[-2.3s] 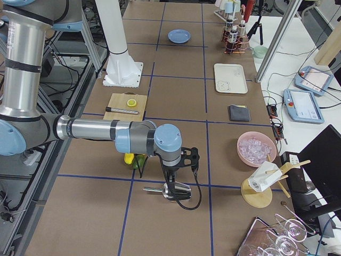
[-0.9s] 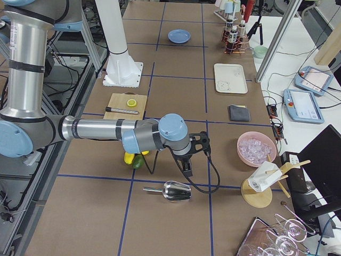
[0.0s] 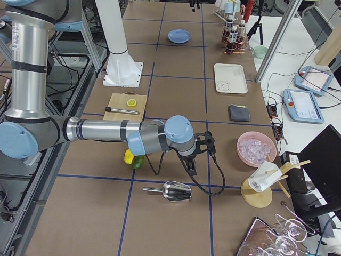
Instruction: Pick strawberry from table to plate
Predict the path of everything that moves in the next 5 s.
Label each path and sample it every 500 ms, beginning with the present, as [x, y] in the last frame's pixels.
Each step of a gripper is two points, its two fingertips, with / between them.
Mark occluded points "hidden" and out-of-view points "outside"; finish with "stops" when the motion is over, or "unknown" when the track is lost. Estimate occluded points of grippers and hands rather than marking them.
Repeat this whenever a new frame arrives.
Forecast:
blue plate: [179, 36] [179, 36] [179, 36] [179, 36] [178, 37] [177, 37] [177, 45] [178, 56] [178, 66] [176, 70] [174, 73]
robot's left gripper: [199, 10]/[194, 13] [188, 24]/[186, 27] [182, 30]/[181, 32] [180, 30]/[180, 32] [180, 32]/[179, 33] [179, 32]/[179, 32] [184, 35]/[184, 35] [190, 45]/[190, 45] [181, 59]/[181, 59] [175, 64]/[175, 65] [175, 67]/[175, 67]
robot's right gripper: [190, 151]/[194, 170] [189, 152]/[192, 171] [187, 153]/[191, 172] [187, 153]/[190, 172] [187, 154]/[190, 173] [186, 154]/[190, 173] stops

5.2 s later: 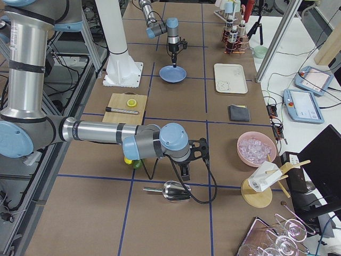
robot's left gripper: [175, 67]/[175, 67] [179, 65]/[179, 66] [181, 65]/[181, 65] [181, 67]/[181, 67] [184, 61]/[183, 64] [201, 31]/[198, 37] outside/[206, 4] outside outside stops
robot's right gripper: [185, 155]/[187, 175] [185, 155]/[187, 175] [184, 155]/[187, 175] [184, 156]/[187, 175] [186, 153]/[190, 172] [189, 141]/[194, 159] [189, 131]/[194, 149] [188, 115]/[192, 132] [183, 107]/[185, 121] [179, 110]/[180, 122] [176, 124]/[177, 137]

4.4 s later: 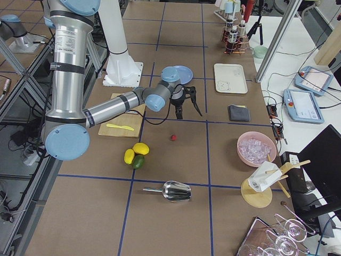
red strawberry: [173, 138] [173, 138] [173, 138] [173, 138] [173, 138] [173, 138] [173, 138] [173, 138] [174, 138] [178, 125] [183, 104]
robot's right gripper: [181, 106]/[181, 119] [176, 122]/[177, 134] [175, 127]/[177, 140] [173, 129]/[175, 141] [175, 131]/[176, 142] [177, 131]/[178, 142] [177, 133]/[178, 142] [176, 134]/[177, 142] [175, 134]/[177, 142] [179, 127]/[179, 130] [187, 90]/[187, 93]

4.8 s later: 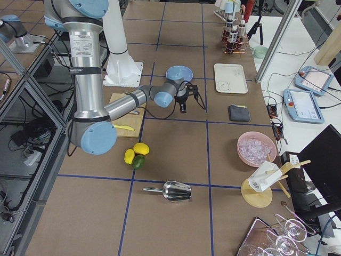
red strawberry: [183, 111] [183, 94] [182, 77] [181, 72] [180, 74] stops
robot's right gripper: [185, 105]/[186, 109] [187, 74]/[186, 77] [186, 70]/[185, 73] [181, 73]/[180, 76] [180, 75]/[180, 77] [180, 74]/[179, 76] [181, 76]/[180, 78] [181, 75]/[180, 78] [189, 69]/[188, 77] [208, 87]/[211, 97] [210, 131]/[215, 145]

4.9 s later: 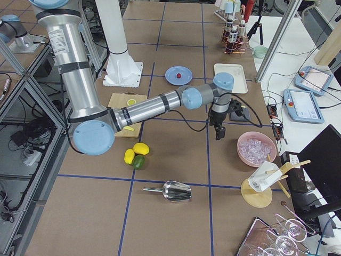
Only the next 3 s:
robot's right gripper: [211, 125]/[217, 138] [196, 161]/[196, 179] [187, 166]/[185, 185] stops

